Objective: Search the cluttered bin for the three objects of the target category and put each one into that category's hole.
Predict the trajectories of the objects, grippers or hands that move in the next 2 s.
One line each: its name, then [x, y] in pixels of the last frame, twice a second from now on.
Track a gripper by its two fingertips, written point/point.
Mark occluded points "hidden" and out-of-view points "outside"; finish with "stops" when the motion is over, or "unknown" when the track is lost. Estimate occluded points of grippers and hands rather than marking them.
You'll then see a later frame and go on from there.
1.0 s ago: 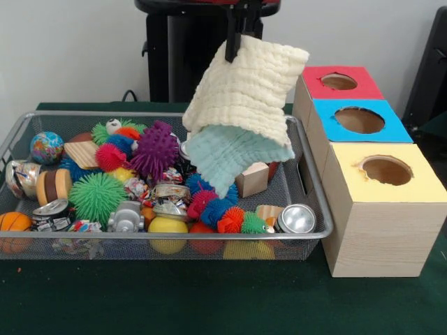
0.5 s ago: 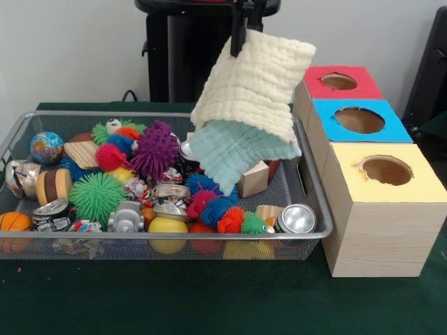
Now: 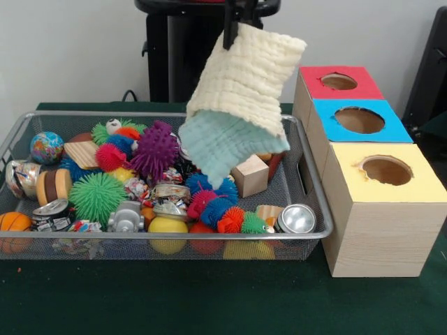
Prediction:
cream muslin cloth: [246, 76] [210, 57] [164, 51] [127, 48] [112, 46]
light blue muslin cloth: [234, 133] [196, 103] [150, 97] [116, 97] [103, 93]
gripper: [233, 48]/[233, 48] [202, 24]/[201, 24] [153, 18]/[153, 18] [119, 13]/[119, 13] [101, 11]/[101, 11]

